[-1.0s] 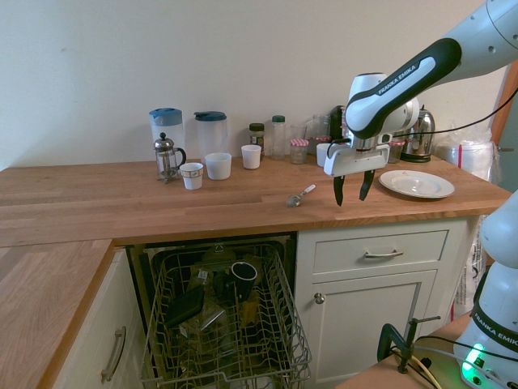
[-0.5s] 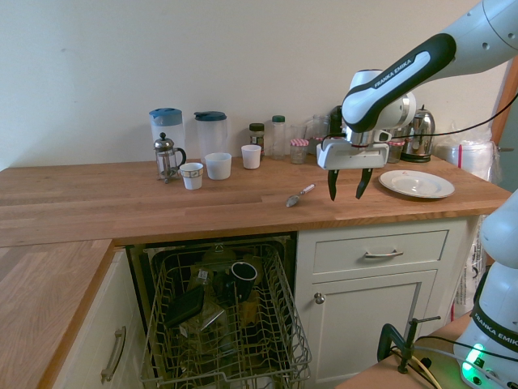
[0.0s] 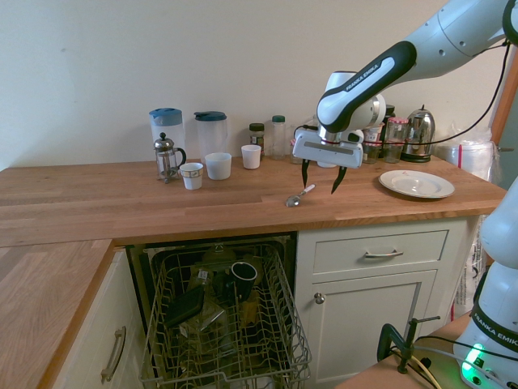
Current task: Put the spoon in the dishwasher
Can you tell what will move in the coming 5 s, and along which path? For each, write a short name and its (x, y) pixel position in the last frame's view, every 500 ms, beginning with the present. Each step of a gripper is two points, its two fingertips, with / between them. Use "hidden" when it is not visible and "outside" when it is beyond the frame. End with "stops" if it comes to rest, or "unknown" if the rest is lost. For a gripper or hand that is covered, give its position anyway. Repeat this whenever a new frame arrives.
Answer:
metal spoon with white handle: (299, 196) (299, 196) (299, 196) (299, 196) (299, 196) (299, 196) (299, 196) (291, 208) (277, 227) (264, 246) (258, 261)
white robot gripper with black fingers: (305, 189)/(332, 194) (298, 186)/(322, 194) (293, 188)/(315, 196) (288, 193)/(309, 200) (289, 194)/(308, 201) (293, 196)/(304, 200) (297, 197)/(302, 198) (290, 208)/(293, 208) (276, 226)/(280, 226) (262, 244)/(267, 244) (256, 260)/(261, 259)

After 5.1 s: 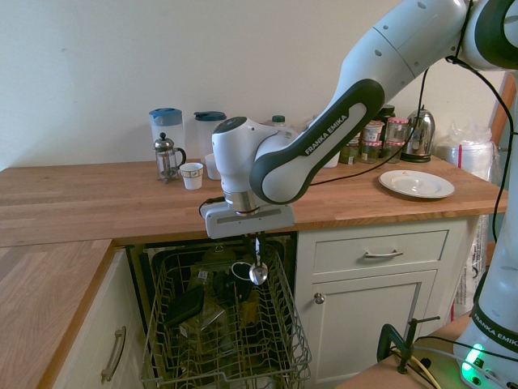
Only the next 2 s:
metal spoon with white handle: (258, 263) (252, 299) (262, 328) (262, 347) (256, 353)
white robot gripper with black fingers: (256, 262)/(261, 261) (250, 296)/(255, 295) (259, 326)/(265, 325) (259, 345)/(264, 344) (253, 350)/(258, 349)

